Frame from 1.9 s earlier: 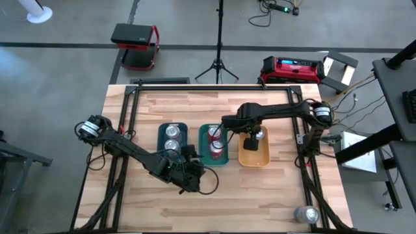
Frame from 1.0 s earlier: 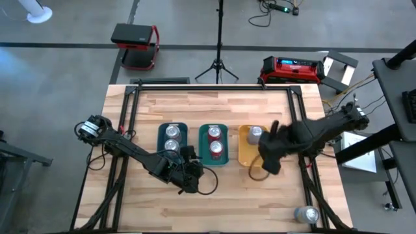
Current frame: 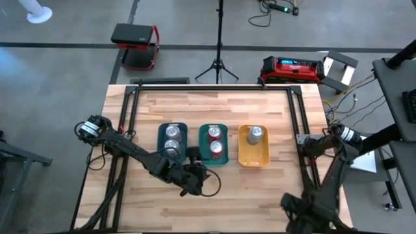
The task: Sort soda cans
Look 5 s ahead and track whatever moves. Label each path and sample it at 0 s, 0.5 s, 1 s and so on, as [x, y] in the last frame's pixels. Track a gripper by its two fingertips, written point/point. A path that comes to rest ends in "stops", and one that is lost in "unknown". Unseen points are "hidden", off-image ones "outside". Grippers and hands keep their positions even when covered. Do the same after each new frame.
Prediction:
silver soda can: hidden hidden hidden hidden hidden hidden [268, 183] hidden hidden [255, 148] [255, 149]
right gripper: [294, 209]/[309, 223] [296, 209]/[309, 222] [298, 209]/[310, 222] [300, 209]/[310, 221] [288, 198]/[298, 210] [277, 187]/[285, 200] [265, 175]/[273, 189] [258, 147]/[261, 161] [255, 142]/[257, 156] stops

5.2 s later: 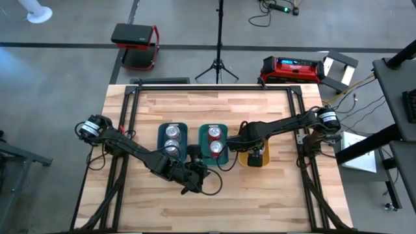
left gripper: [192, 164]/[183, 183] [192, 164]/[183, 183] [192, 164]/[183, 183] [192, 164]/[183, 183] [192, 163]/[183, 182] [193, 164]/[184, 183] [189, 166]/[180, 185] [190, 159]/[181, 178] [200, 141]/[194, 158] [184, 136]/[180, 147] [168, 131]/[167, 136]
right gripper: [254, 142]/[255, 156] [253, 140]/[255, 157] [253, 138]/[255, 158] [251, 136]/[253, 156] [245, 129]/[246, 148] [231, 128]/[230, 144] [227, 133]/[228, 149] [233, 131]/[233, 146] [236, 134]/[235, 146] [245, 130]/[245, 141] [255, 125]/[254, 135]

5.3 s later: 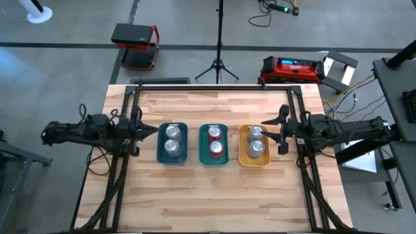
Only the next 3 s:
left gripper: [159, 129]/[159, 130] [160, 133]/[160, 135] [162, 138]/[162, 139] [163, 140]/[163, 141] stops
right gripper: [261, 123]/[260, 132] [262, 129]/[262, 134] [263, 134]/[263, 137] [263, 138]/[263, 140] stops

